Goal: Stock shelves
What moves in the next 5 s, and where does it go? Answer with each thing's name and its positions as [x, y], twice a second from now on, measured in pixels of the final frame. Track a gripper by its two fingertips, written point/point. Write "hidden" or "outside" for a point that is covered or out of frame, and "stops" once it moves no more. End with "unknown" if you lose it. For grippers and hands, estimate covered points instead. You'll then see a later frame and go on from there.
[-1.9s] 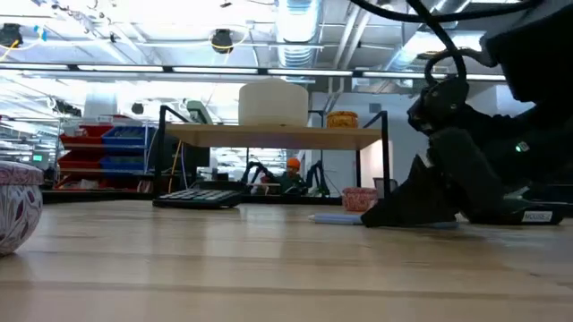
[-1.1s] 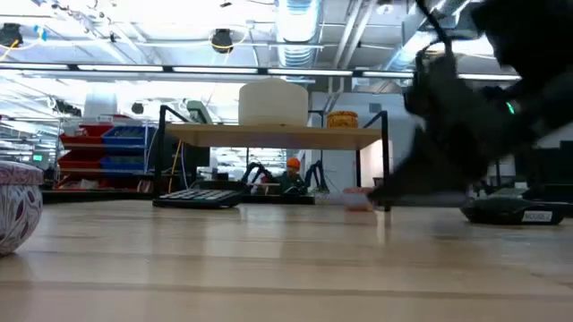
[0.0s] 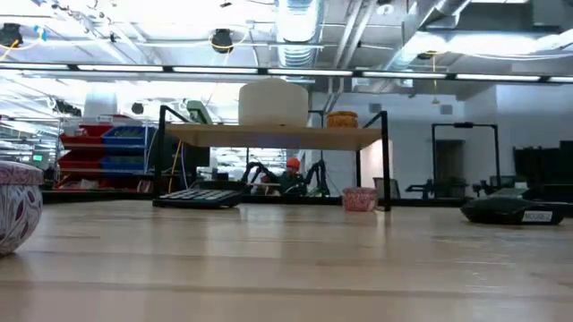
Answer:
light blue pen: hidden hidden hidden hidden hidden hidden [257, 39] [258, 59] [261, 85] [262, 90] [262, 95]
left gripper: outside outside outside outside outside outside [262, 25]/[268, 21] [264, 44]/[270, 41] [266, 65]/[272, 62] [259, 47]/[268, 43] [253, 30]/[265, 23]

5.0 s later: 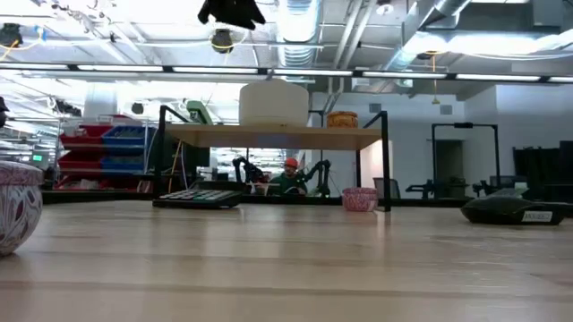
red and black scissors: hidden hidden hidden hidden hidden hidden [512, 210] [404, 222] [386, 226] stops
right gripper: outside outside outside outside outside outside [525, 205]/[535, 205] [405, 216]/[418, 216] [412, 153]/[421, 151] [325, 140]/[367, 149] [362, 196]/[407, 199]

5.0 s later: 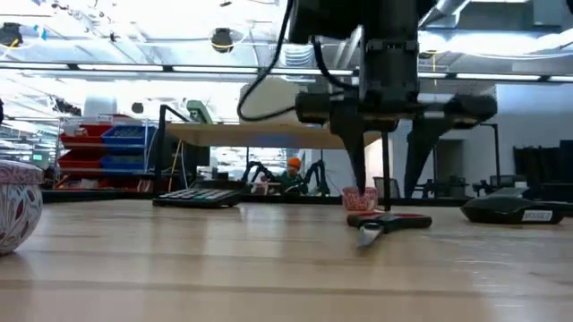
red and black scissors: [386, 226] [389, 224] [389, 224] [408, 227] [424, 230] [432, 225] [442, 226] [442, 226] [439, 227] [391, 147] [344, 68]
right gripper: [362, 196]/[407, 199] [362, 211]/[406, 215] [380, 201]/[425, 206] [384, 211]/[417, 215] [384, 217]/[406, 219] [375, 207]/[384, 207] [376, 201]/[390, 202] [388, 197]/[410, 191] [397, 216]/[425, 216] [371, 143]/[390, 145] [344, 70]/[354, 74]

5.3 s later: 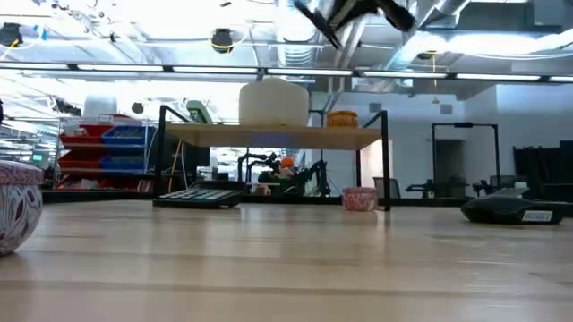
red and black scissors: [315, 20] [297, 5] [267, 32] [266, 52] [265, 72] [263, 73] stops
right gripper: [328, 27]/[333, 31] outside [270, 21]/[274, 24] [269, 37]/[273, 41] [268, 53]/[271, 58] [283, 35]/[290, 47] [299, 17]/[310, 35] [379, 12]/[401, 33] [485, 91]/[524, 97] [509, 186]/[559, 184] [469, 193]/[535, 198]

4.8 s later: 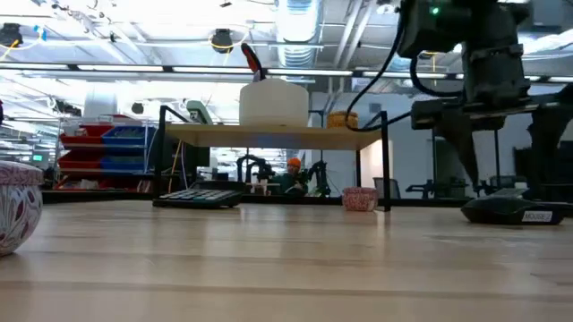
black computer mouse: [512, 211] [502, 210] [505, 210] [508, 210] [509, 210] [510, 210] [477, 194] [444, 178] [326, 167] [255, 196] [248, 199]
right gripper: [475, 186]/[538, 192] [459, 202]/[531, 206] [487, 203]/[548, 206] [496, 205]/[554, 206] [486, 211]/[550, 209] [475, 216]/[546, 213] [452, 198]/[512, 197] [428, 180]/[477, 182] [304, 167]/[351, 176] [237, 192]/[271, 205] [223, 189]/[270, 207]

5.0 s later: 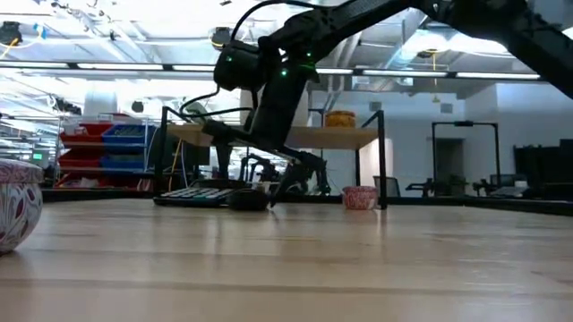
right gripper: [223, 189]/[270, 207] [228, 182]/[263, 195] [235, 185]/[247, 189] [242, 192]/[251, 195] [248, 185]/[256, 189] [229, 101]/[234, 103] outside outside outside outside outside

